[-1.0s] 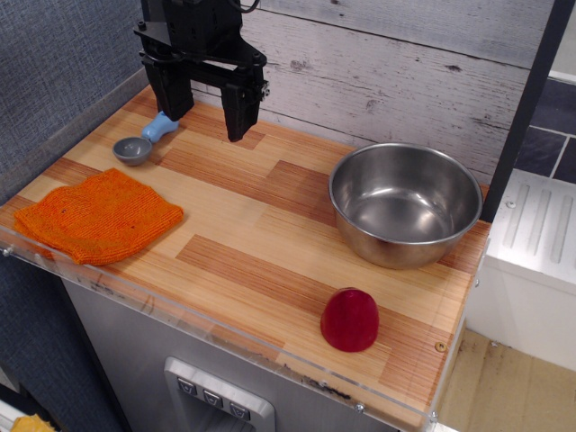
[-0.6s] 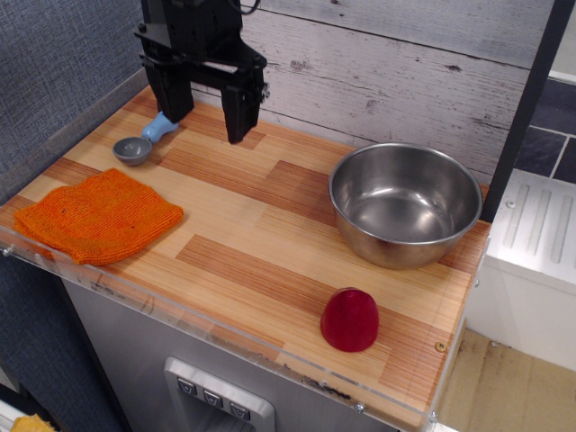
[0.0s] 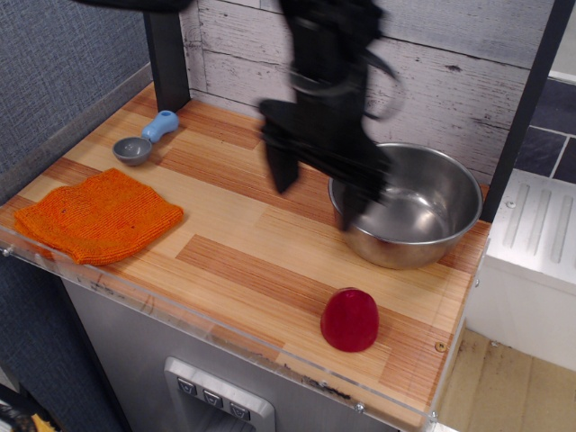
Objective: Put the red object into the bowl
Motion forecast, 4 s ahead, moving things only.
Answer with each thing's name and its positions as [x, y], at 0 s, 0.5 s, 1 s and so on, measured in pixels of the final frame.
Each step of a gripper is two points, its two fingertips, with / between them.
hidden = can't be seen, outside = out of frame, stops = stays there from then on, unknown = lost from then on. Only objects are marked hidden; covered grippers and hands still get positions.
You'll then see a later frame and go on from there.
red dome-shaped object: [349, 320] [348, 319] [341, 316] [355, 289] [377, 240] [376, 183] [397, 228] stops
black robot gripper: [283, 193]/[347, 229] [315, 247]/[376, 292] [300, 298]/[356, 346] [319, 280]/[373, 326] [345, 235]/[395, 274] [340, 179]/[391, 208] [341, 206]/[399, 241] [256, 149]/[313, 180] [227, 168]/[280, 199]

